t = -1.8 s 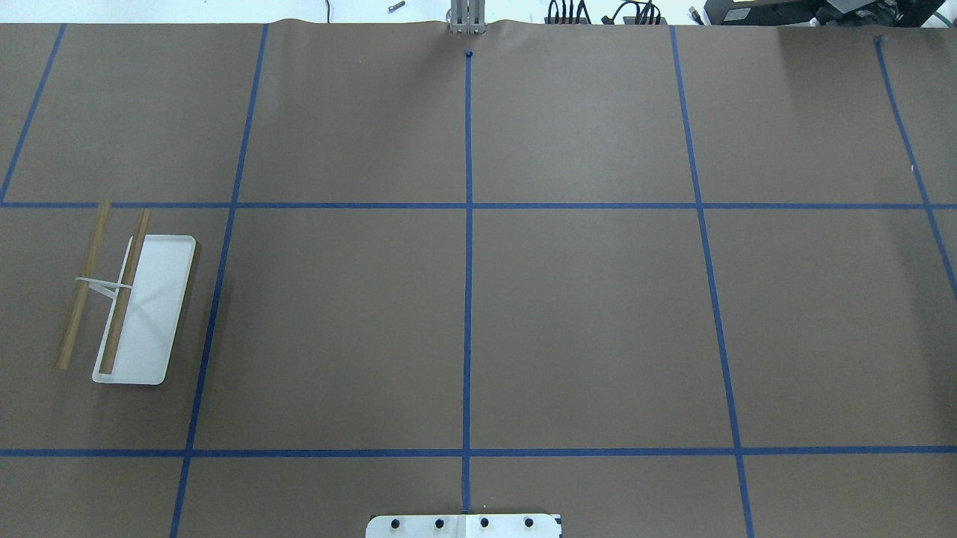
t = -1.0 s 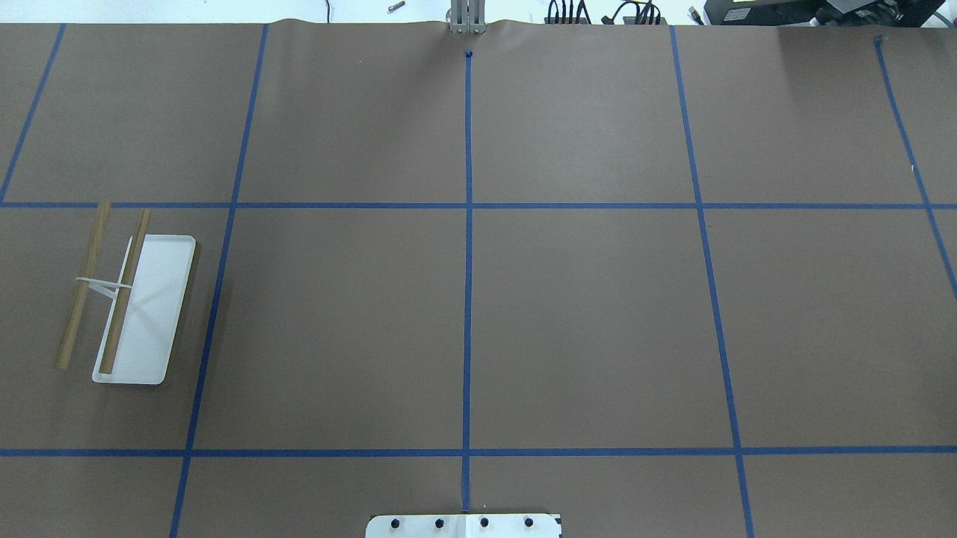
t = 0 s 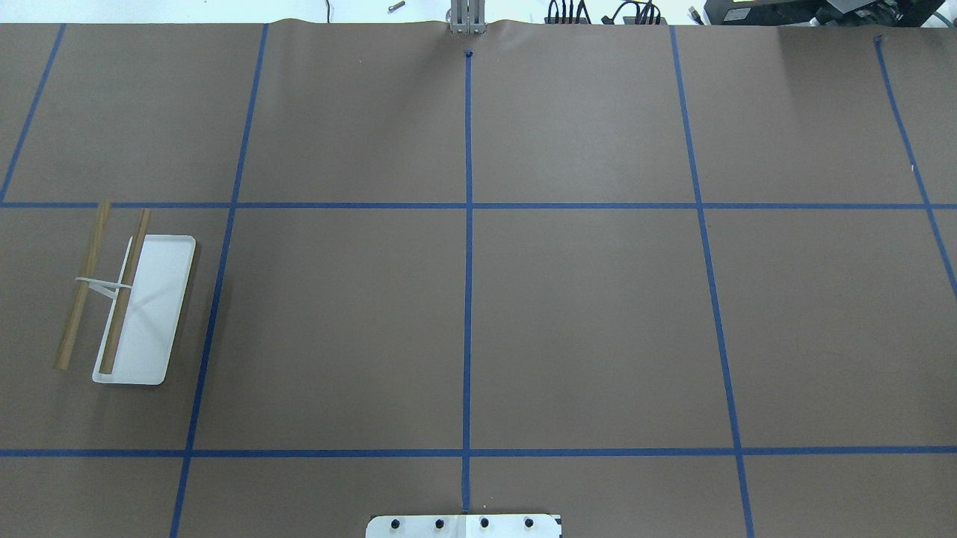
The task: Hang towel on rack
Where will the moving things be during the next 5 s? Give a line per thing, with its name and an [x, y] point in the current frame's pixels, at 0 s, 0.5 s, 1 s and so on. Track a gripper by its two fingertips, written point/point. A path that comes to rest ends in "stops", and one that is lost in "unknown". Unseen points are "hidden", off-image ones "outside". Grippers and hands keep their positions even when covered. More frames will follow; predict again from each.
blue towel: hidden hidden hidden hidden hidden hidden hidden hidden hidden [839, 108] [716, 148]
robot's left gripper: outside outside outside outside outside outside outside outside outside [45, 117]/[106, 100] [216, 143]/[273, 114]
robot's right gripper: outside outside outside outside outside outside outside outside outside [917, 94]/[919, 93] [745, 156]/[747, 154]

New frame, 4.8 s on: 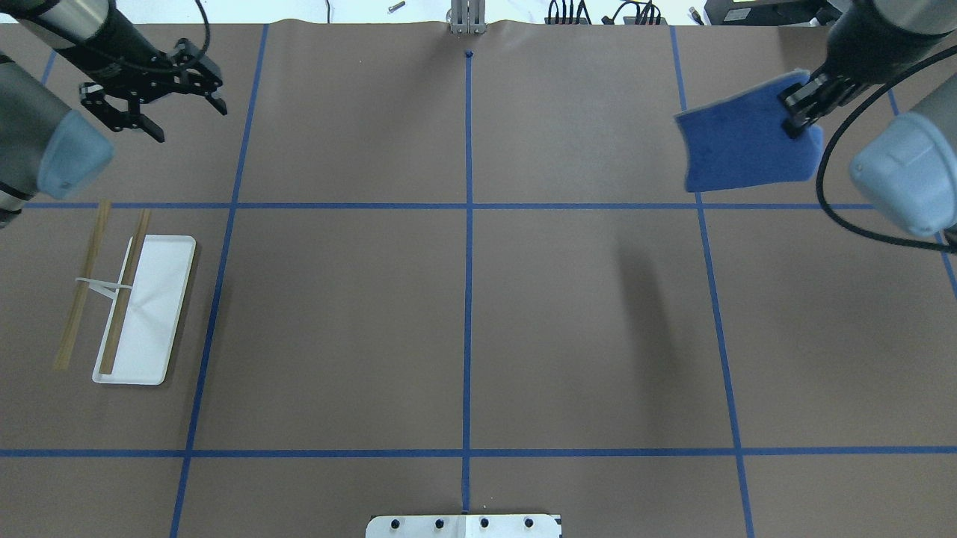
blue towel: [749, 138] [644, 170] [582, 177] [566, 188] [551, 198] [545, 206] [541, 208] [541, 208] [515, 194] [420, 153] [289, 154]
robot's left gripper: [167, 136]/[225, 112] [318, 159]/[371, 120] [403, 190]/[454, 148] [461, 198]/[514, 153] [475, 186]/[526, 139] [475, 182]/[523, 138] [482, 182]/[523, 144] [502, 163]/[508, 158] [493, 132]/[494, 131] [415, 96]/[416, 95] [254, 81]/[255, 80]
robot's right gripper: [790, 134]/[793, 133] [674, 177]/[677, 176] [618, 183]/[620, 182] [590, 199]/[593, 197] [579, 215]/[582, 213] [577, 222]/[579, 220] [572, 224]/[574, 223] [571, 230]/[574, 229] [573, 246]/[588, 236] [628, 245]/[689, 214] [715, 197]/[779, 177]

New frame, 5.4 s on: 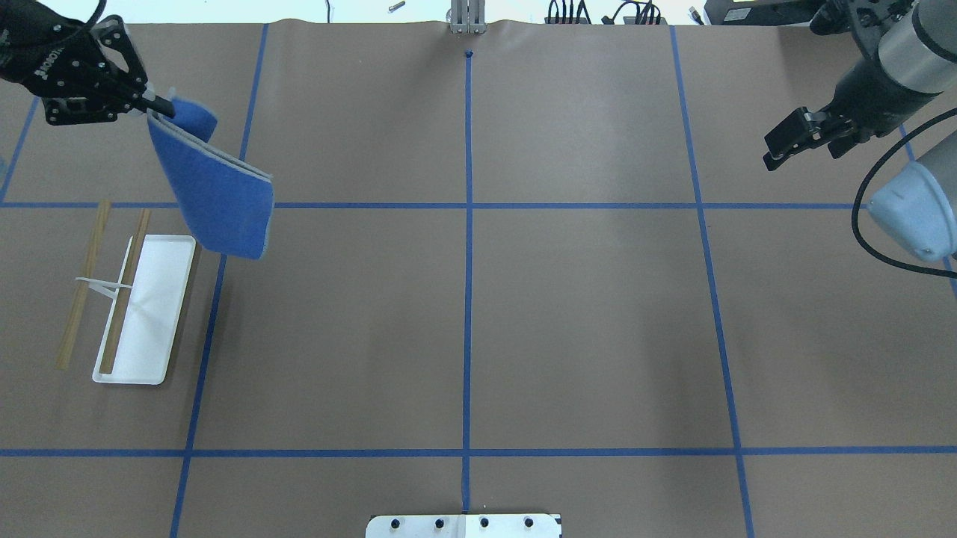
blue towel: [214, 184] [136, 260] [106, 298] [96, 302] [98, 304] stops
robot's left gripper: [171, 117]/[172, 116] [80, 220]/[81, 220] [33, 266]/[34, 265] [14, 282]/[15, 281] [6, 270]/[24, 257] outside/[7, 228] outside outside outside stops
robot's right gripper: [769, 168]/[829, 156] [796, 171]/[855, 168] [798, 170]/[856, 168] [794, 167]/[853, 165] [796, 167]/[856, 166] [812, 166]/[873, 166] [873, 174]/[937, 174] outside outside outside outside

